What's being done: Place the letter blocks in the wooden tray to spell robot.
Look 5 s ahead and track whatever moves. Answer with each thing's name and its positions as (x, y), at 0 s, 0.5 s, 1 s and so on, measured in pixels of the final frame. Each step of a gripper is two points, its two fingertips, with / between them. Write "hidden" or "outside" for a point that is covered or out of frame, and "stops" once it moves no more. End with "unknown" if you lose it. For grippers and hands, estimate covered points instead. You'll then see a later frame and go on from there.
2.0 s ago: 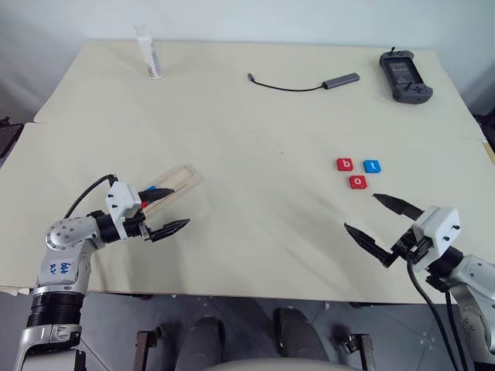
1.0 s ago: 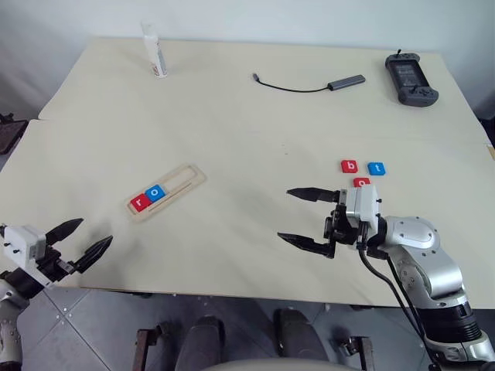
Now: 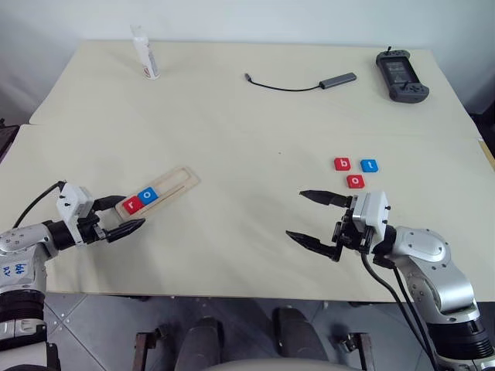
wooden tray: (157, 194) (158, 192) (235, 201) (251, 205) (254, 208) (252, 209) (256, 210) (254, 209) stops
red letter r block: (132, 205) (134, 204) (206, 203) (220, 205) (224, 205) (222, 206) (226, 206) (224, 206) stops
blue letter o block: (147, 196) (148, 195) (226, 199) (240, 203) (243, 205) (241, 206) (245, 206) (244, 206) stops
red letter b block: (342, 164) (342, 164) (352, 167) (349, 166) (347, 165) (338, 162) (344, 163) (343, 162) (338, 162) (334, 171) (344, 196)
red letter o block: (355, 182) (355, 182) (365, 185) (362, 184) (360, 183) (351, 179) (357, 180) (356, 180) (356, 180) hidden hidden
blue letter t block: (369, 165) (369, 165) (380, 169) (376, 168) (374, 167) (365, 163) (371, 165) (369, 164) hidden hidden hidden
left gripper: (127, 196)/(145, 220) (127, 196)/(145, 219) (208, 192)/(213, 220) (211, 194)/(215, 225) (200, 197)/(206, 228) (198, 203)/(205, 238) (196, 193)/(208, 226) (197, 184)/(212, 216) (200, 180)/(215, 213) (204, 182)/(218, 215) (216, 186)/(226, 221)
right gripper: (299, 192)/(285, 231) (300, 190)/(285, 227) (334, 201)/(314, 237) (369, 209)/(341, 239) (398, 214)/(365, 237) (405, 179)/(370, 198) (388, 172)/(356, 186) (367, 156)/(336, 164) (348, 158)/(325, 163) (344, 169)/(327, 172) (354, 196)/(336, 197)

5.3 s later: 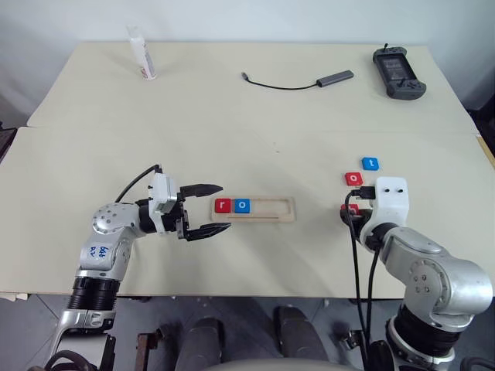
wooden tray: (253, 209) (254, 210) (256, 210) (258, 210) stops
red letter r block: (223, 206) (224, 206) (226, 206) (227, 206) stops
blue letter o block: (242, 206) (244, 206) (245, 206) (247, 206) (251, 206) (252, 206) (251, 206) (247, 206) stops
red letter b block: (350, 210) (344, 212) (346, 213) (348, 209) (294, 207) (273, 207) (272, 208) (265, 207) (263, 207) stops
red letter o block: (353, 179) (355, 179) (357, 180) (359, 181) hidden hidden (364, 182) hidden hidden (367, 184) (365, 183)
blue letter t block: (370, 164) (372, 164) (374, 165) (376, 165) hidden hidden (381, 167) (381, 167) (386, 170) (386, 170) (382, 169)
left gripper: (224, 189)/(231, 224) (222, 187)/(230, 223) (222, 189)/(230, 226) (220, 191)/(230, 226) (215, 194)/(225, 229) (212, 198)/(223, 232) (211, 198)/(224, 232) (211, 197)/(224, 231) (211, 195)/(224, 228) (213, 189)/(224, 220) (216, 183)/(227, 215)
right gripper: (360, 212)/(341, 212) (354, 206)/(340, 219) (350, 199)/(343, 226) (347, 201)/(343, 217) (293, 199)/(290, 215) (272, 191)/(270, 215) (279, 199)/(278, 213) (275, 205)/(274, 208) (294, 188)/(290, 196) (387, 199)/(362, 212) (427, 188)/(390, 200)

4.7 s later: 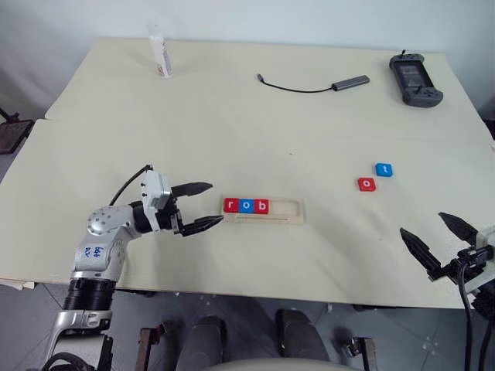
red letter o block: (367, 184) (364, 183) (365, 183) (365, 182) (362, 190) (354, 206) (351, 209) (347, 213) (311, 213) (286, 210) (282, 209)
left gripper: (213, 185)/(224, 216) (217, 182)/(228, 214) (220, 182)/(231, 216) (222, 182)/(234, 216) (225, 185)/(235, 219) (227, 188)/(236, 223) (224, 188)/(234, 223) (221, 189)/(231, 224) stops
right gripper: (439, 213)/(400, 228) (420, 171)/(384, 182) (401, 172)/(369, 180) (381, 185)/(353, 189) (373, 194)/(355, 195) (363, 207)/(347, 211) (354, 206)/(343, 216) (345, 205)/(340, 220) (308, 203)/(304, 220) (284, 202)/(282, 216) (286, 203)/(284, 213)

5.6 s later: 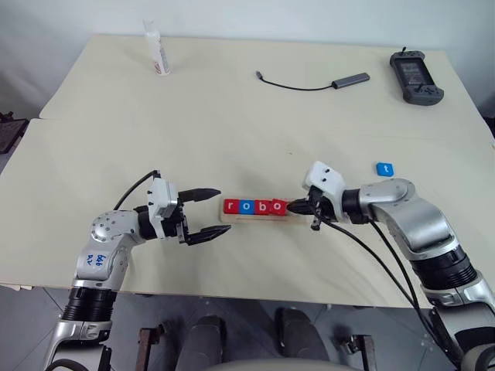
blue letter t block: (384, 169) (386, 170) (389, 171) (381, 168) (384, 168) (381, 177) (365, 200) (353, 216) (351, 215) (339, 210) (297, 205)
left gripper: (221, 192)/(231, 226) (217, 187)/(228, 220) (212, 181)/(224, 212) (216, 181)/(227, 213) (220, 182)/(231, 215) (222, 178)/(235, 212) (225, 180)/(236, 215) (228, 187)/(237, 223) (225, 192)/(234, 228) (219, 192)/(230, 227) (209, 190)/(223, 222)
right gripper: (287, 205)/(286, 208) (347, 207)/(330, 214) (424, 211)/(386, 222) (431, 183)/(393, 193) (405, 164)/(377, 169) (390, 175)/(370, 176) (377, 199)/(351, 196) (368, 207)/(342, 215) (362, 196)/(352, 222) (335, 201)/(333, 218) (294, 196)/(293, 215)

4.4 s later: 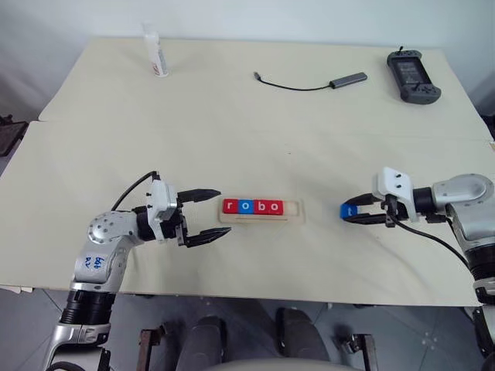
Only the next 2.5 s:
blue letter t block: (349, 211) (298, 204) (295, 209) (294, 209) (296, 208) (299, 208)
left gripper: (221, 192)/(231, 228) (209, 190)/(223, 223) (211, 189)/(225, 222) (218, 189)/(230, 223) stops
right gripper: (346, 202)/(343, 220) (293, 196)/(292, 213) (297, 192)/(295, 223) (298, 211)/(297, 220) (301, 213)/(299, 217) (309, 211)/(308, 218)

